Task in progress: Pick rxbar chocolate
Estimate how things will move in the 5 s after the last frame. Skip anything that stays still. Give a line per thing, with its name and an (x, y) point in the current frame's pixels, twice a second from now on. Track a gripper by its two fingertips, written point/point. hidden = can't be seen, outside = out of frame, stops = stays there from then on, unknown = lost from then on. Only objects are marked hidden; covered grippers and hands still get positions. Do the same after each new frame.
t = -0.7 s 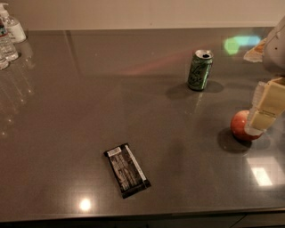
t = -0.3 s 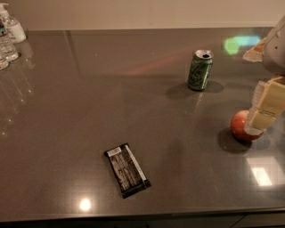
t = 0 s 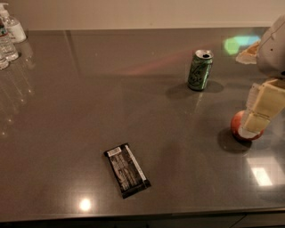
robot gripper: (244, 135)/(237, 60) (217, 149)/(207, 70) (187, 166)/(175, 85) (170, 178)/(158, 99) (156, 187)/(146, 109) (144, 194)/(135, 117) (131, 201)/(125, 125) (127, 203)/(122, 133) (123, 205)/(118, 141) (121, 194)/(117, 148) (120, 173)/(118, 144)

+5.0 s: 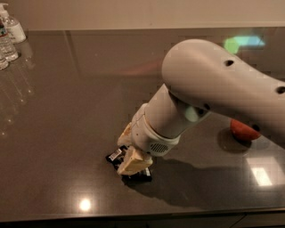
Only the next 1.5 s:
black chocolate RXBAR: (129, 166) (130, 173) (128, 168) (131, 134)
robot gripper: (120, 173)/(118, 144) (121, 160)/(119, 150) (120, 149)/(118, 144) (123, 113)/(121, 108)

